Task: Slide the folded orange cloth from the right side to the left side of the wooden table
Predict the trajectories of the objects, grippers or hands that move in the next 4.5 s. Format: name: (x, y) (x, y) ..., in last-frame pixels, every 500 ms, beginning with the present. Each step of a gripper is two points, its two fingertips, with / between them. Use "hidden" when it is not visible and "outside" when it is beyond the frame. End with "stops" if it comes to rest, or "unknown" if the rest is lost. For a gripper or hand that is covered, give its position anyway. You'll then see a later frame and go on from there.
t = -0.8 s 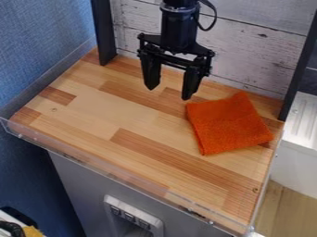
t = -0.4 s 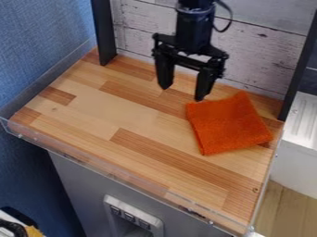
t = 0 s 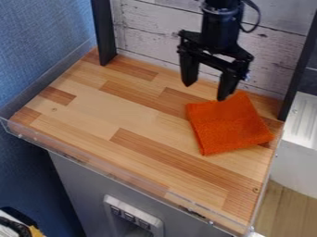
folded orange cloth: (227, 123) (227, 123) (227, 123) (227, 123) (227, 123) (219, 121) (206, 118) (192, 115) (164, 113) (132, 110)
black robot gripper: (188, 86)/(221, 100) (207, 89)/(234, 103) (222, 99)/(237, 108) (225, 114)/(231, 117) (229, 125)/(234, 127) (225, 128)/(229, 130) (211, 127)/(215, 129) (197, 126)/(202, 128) (169, 123)/(174, 124) (138, 119)/(143, 121)

